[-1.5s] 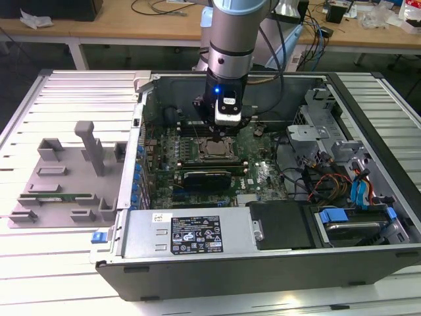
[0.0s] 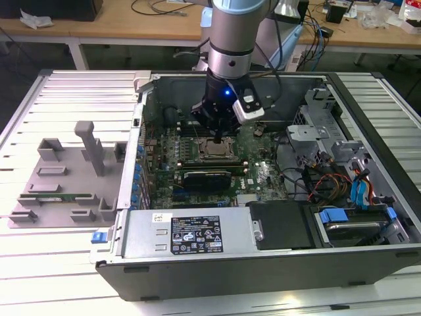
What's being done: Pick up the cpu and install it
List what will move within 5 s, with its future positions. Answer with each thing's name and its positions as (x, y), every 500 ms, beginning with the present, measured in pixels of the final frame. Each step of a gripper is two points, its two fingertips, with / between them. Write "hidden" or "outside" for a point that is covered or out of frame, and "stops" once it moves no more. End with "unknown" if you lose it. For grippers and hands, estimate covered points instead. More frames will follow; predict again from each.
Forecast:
gripper: (218, 142)/(217, 142) (219, 143)/(219, 143) (219, 144)/(219, 144) (215, 144)/(215, 144) (210, 146)/(210, 146) (207, 147)/(206, 147) (203, 149)/(203, 149) stops

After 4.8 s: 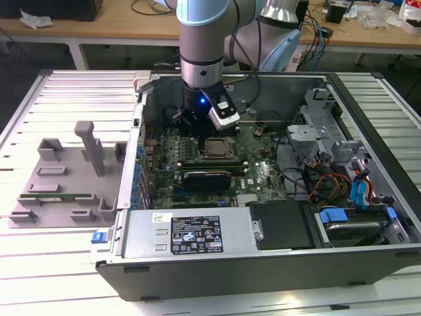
gripper: (202, 148)/(202, 148) (202, 144)/(202, 144) (210, 141)/(210, 141) (219, 141)/(219, 142) (219, 138)/(219, 138) (219, 138)/(219, 138) (219, 138)/(219, 138) (219, 137)/(219, 137) (217, 137)/(217, 137) stops

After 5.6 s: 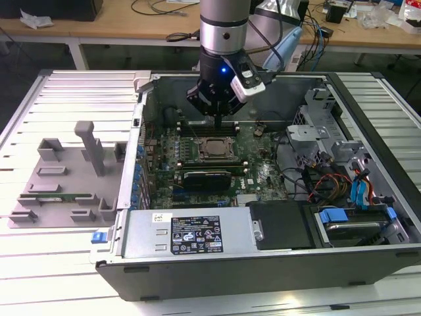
gripper: (217, 129)/(217, 130) (217, 129)/(217, 129) (213, 129)/(213, 129) (208, 129)/(208, 129) (206, 129)/(206, 129) (198, 129)/(198, 129) (186, 130)/(186, 130) (182, 125)/(182, 125) stops

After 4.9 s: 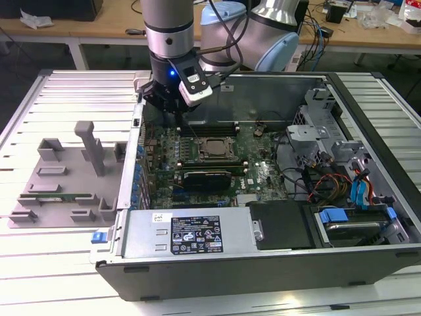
metal CPU socket lever: (193, 131) (193, 131) (193, 131) (193, 131) (194, 131) (194, 131) (194, 130) (198, 129) (202, 129) (207, 130) (211, 132)
gripper: (180, 125)/(180, 125) (180, 124)/(180, 124) (179, 123)/(179, 123) (179, 122)/(179, 122) (180, 122)/(179, 122) (180, 122)/(180, 122) (183, 122)/(182, 122) (191, 122)/(191, 122) (200, 123)/(200, 123) (209, 123)/(209, 123) (216, 124)/(216, 124)

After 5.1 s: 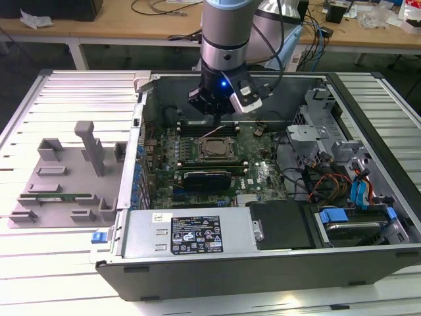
gripper: (216, 124)/(216, 124) (216, 125)/(216, 125) (217, 129)/(216, 129) stops

